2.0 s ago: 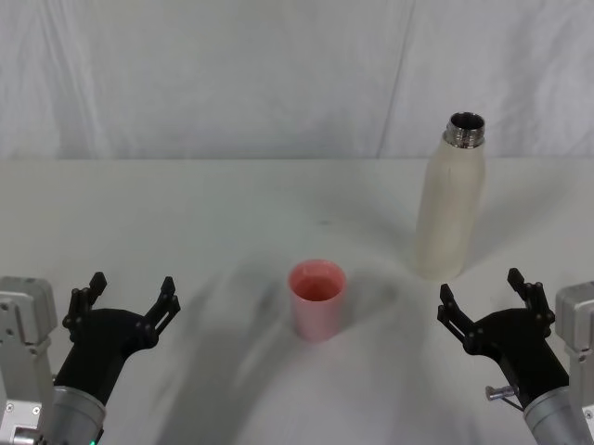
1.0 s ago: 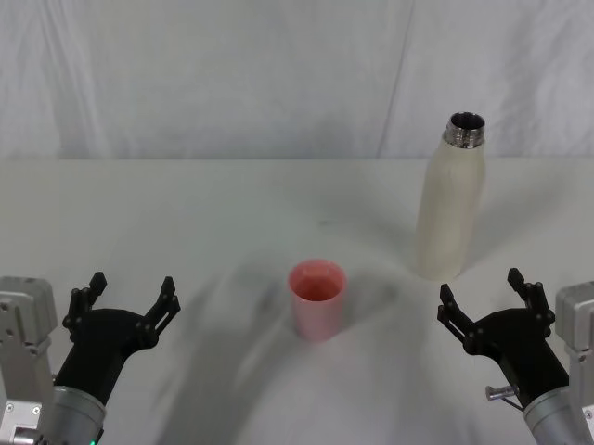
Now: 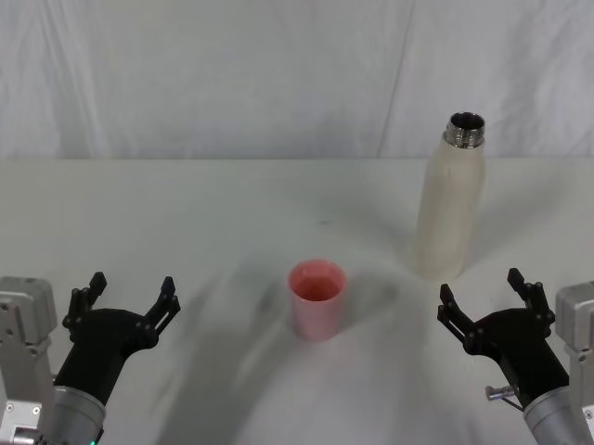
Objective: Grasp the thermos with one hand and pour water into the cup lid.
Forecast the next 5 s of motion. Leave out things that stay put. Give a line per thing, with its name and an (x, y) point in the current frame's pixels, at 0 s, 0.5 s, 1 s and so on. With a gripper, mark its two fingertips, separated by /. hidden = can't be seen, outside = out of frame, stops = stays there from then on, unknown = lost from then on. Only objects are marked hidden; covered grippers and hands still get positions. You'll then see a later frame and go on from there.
robot's right gripper: (445, 283)/(509, 270) (445, 283)/(509, 270) (445, 283)/(509, 270) (445, 283)/(509, 270) (443, 282)/(507, 269) (455, 265)/(517, 252) (456, 242)/(515, 229) (447, 231)/(502, 220) (436, 227)/(489, 217) (433, 222)/(485, 214) (427, 216)/(478, 209)

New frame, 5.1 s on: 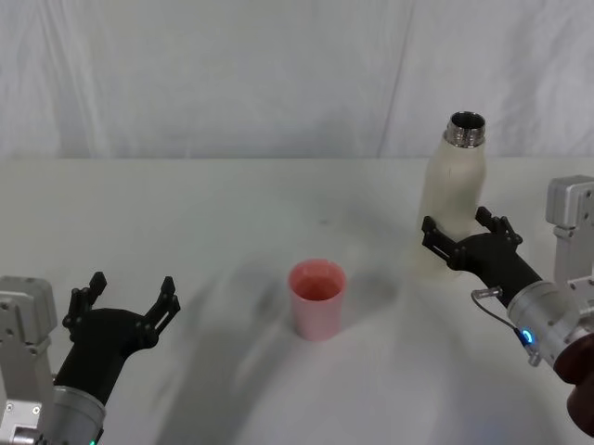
cream thermos bottle: (451, 199) (449, 199) (446, 199) (444, 197) (443, 194) (442, 194) (443, 194) (443, 194) (452, 188) (461, 182) (469, 180)
robot's right gripper: (426, 216)/(476, 209) (419, 215)/(470, 208) (414, 217)/(464, 208) (410, 214)/(460, 205) (407, 211)/(456, 201) (406, 210)/(455, 200) (408, 210)/(455, 201) (408, 210)/(455, 201) (407, 206)/(455, 196) (419, 197)/(470, 179) (439, 206)/(492, 179)

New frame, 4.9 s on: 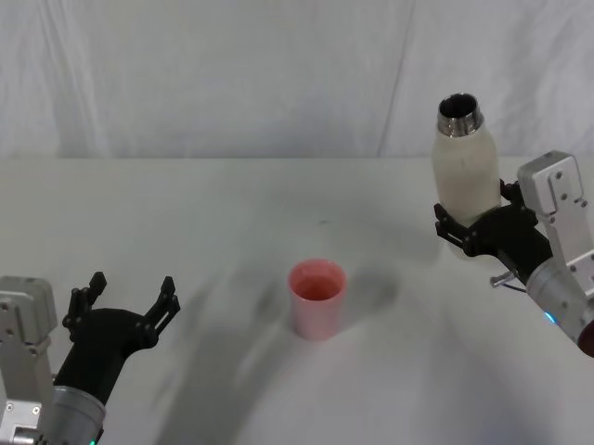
cream thermos bottle: (468, 177) (474, 194) (482, 209) (453, 223) (430, 234) (432, 235) (434, 230) (436, 228) (437, 230) (435, 232) (431, 236)
robot's right gripper: (437, 203)/(489, 179) (447, 223)/(502, 192) (457, 234)/(513, 199) (431, 249)/(479, 206) (420, 258)/(462, 213) (426, 259)/(466, 214) (434, 248)/(474, 203) (430, 242)/(469, 197) (430, 246)/(465, 200) (430, 249)/(464, 203) (426, 250)/(457, 203)

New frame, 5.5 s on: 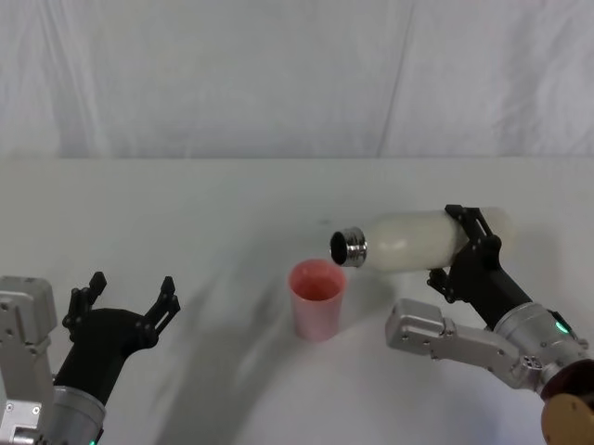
cream thermos bottle: (426, 240) (423, 240) (420, 238) (417, 234) (416, 233) (418, 232) stops
robot's right gripper: (423, 253)/(448, 206) (420, 254)/(441, 207) (419, 250)/(438, 203) (417, 245)/(434, 198) (417, 244)/(433, 197) (420, 242)/(435, 195) (420, 238)/(434, 192) stops

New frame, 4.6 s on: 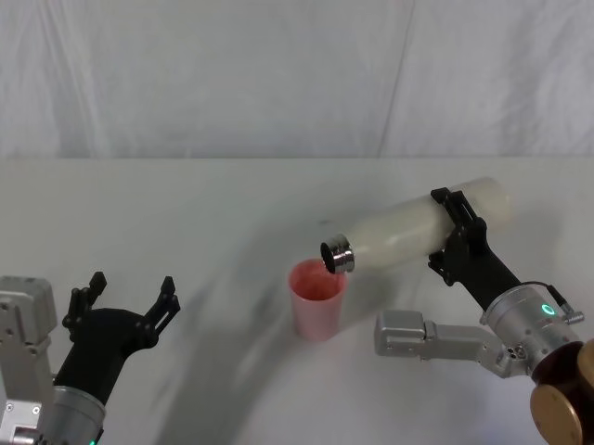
cream thermos bottle: (420, 227) (420, 228) (420, 227) (420, 227) (420, 227) (420, 228) (420, 228) (419, 228) (419, 225) (421, 217) (422, 208)
robot's right gripper: (421, 236)/(435, 191) (421, 237)/(434, 191) (422, 237)/(435, 192) (422, 237)/(435, 191) (422, 236)/(435, 191) (422, 236)/(435, 190) (421, 236)/(434, 191) (421, 237)/(433, 191) (421, 238)/(433, 192) (418, 238)/(434, 192) (413, 228)/(445, 180)

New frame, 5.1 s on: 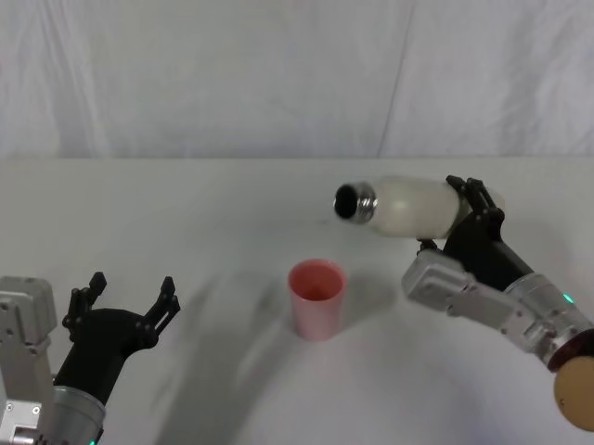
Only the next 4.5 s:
cream thermos bottle: (422, 207) (459, 172) (474, 170) (480, 177) (472, 184) (465, 189) (458, 190) (457, 193) (457, 196) (455, 198)
robot's right gripper: (414, 223)/(451, 176) (434, 192)/(489, 157) (443, 187)/(499, 164) (440, 201)/(492, 186) (435, 206)/(486, 192) (427, 207)/(478, 196) (420, 206)/(470, 197) (423, 208)/(472, 200) (420, 209)/(470, 200) (419, 213)/(469, 204)

